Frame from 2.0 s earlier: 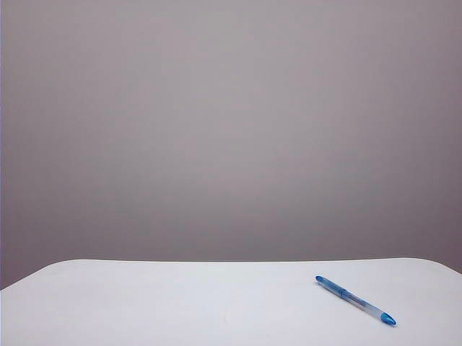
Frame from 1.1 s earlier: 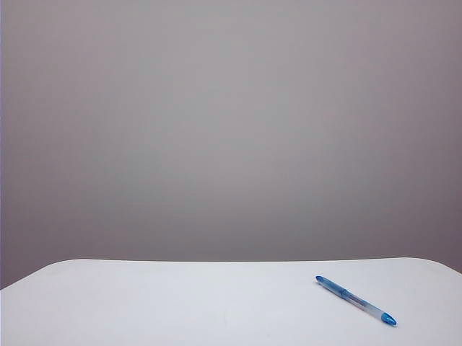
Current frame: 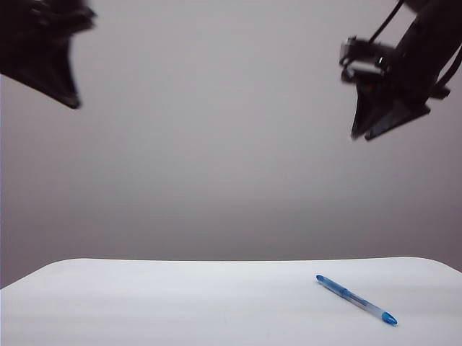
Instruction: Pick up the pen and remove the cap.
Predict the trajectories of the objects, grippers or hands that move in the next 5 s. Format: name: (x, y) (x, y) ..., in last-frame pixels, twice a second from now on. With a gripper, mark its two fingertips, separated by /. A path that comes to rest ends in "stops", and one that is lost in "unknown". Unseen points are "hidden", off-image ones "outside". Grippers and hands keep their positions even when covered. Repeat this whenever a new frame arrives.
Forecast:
blue pen: (356, 300) (356, 300) (356, 300) (356, 300) (355, 299) (342, 267) (303, 170) (293, 55) hidden hidden hidden
translucent blue pen cap: (330, 285) (330, 285) (330, 285) (330, 285) (326, 285) (313, 254) (280, 160) (271, 44) hidden hidden hidden
robot's left gripper: (67, 104)/(69, 103) (125, 144)/(136, 142) (130, 154)/(143, 151) (132, 152)/(145, 149) (133, 151)/(146, 148) (135, 148)/(151, 144) (158, 132)/(189, 114) (208, 55)/(228, 15) outside outside outside
robot's right gripper: (352, 130)/(363, 132) (350, 232)/(383, 235) (346, 284)/(379, 282) (346, 299)/(375, 291) (352, 307)/(372, 300) (358, 301)/(361, 300) (303, 174)/(306, 175) (294, 21)/(296, 24) outside outside outside

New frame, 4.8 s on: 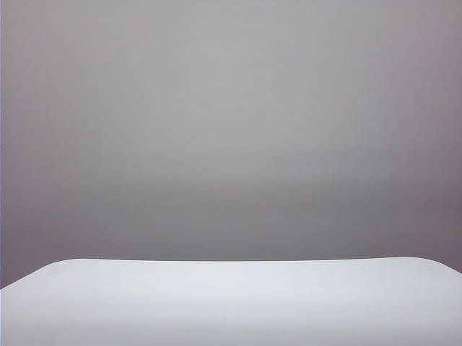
blue pen: hidden hidden hidden hidden hidden hidden hidden hidden (312, 92) (320, 183) (338, 276)
translucent blue pen cap: hidden hidden hidden hidden hidden hidden hidden hidden (170, 89) (130, 193) (82, 309)
robot's left gripper: outside outside outside outside outside outside outside outside (189, 15)/(192, 11) (114, 201)/(119, 200) (72, 317)/(77, 317)
robot's right gripper: outside outside outside outside outside outside outside outside (296, 44)/(298, 47) (312, 239)/(315, 239) (330, 289)/(333, 288)

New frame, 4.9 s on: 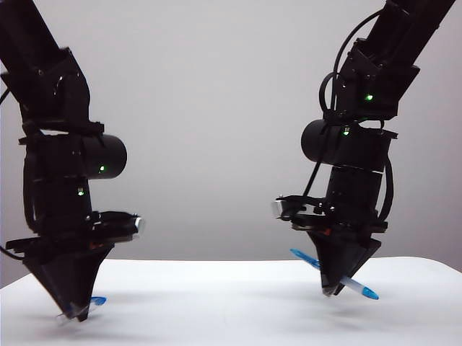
blue pen: (334, 274) (364, 289) (368, 307) (379, 313) (395, 308) stops
translucent blue pen cap: (82, 309) (85, 307) (89, 315) (90, 323) stops
robot's left gripper: (75, 313)/(80, 313) (77, 313)/(82, 314) (71, 313)/(92, 313) (86, 285)/(107, 283) (43, 137)/(61, 138) outside outside outside outside outside outside
robot's right gripper: (325, 291)/(328, 291) (367, 312)/(371, 311) (362, 315)/(377, 313) (349, 289)/(379, 289) (358, 147)/(360, 148) outside outside outside outside outside outside

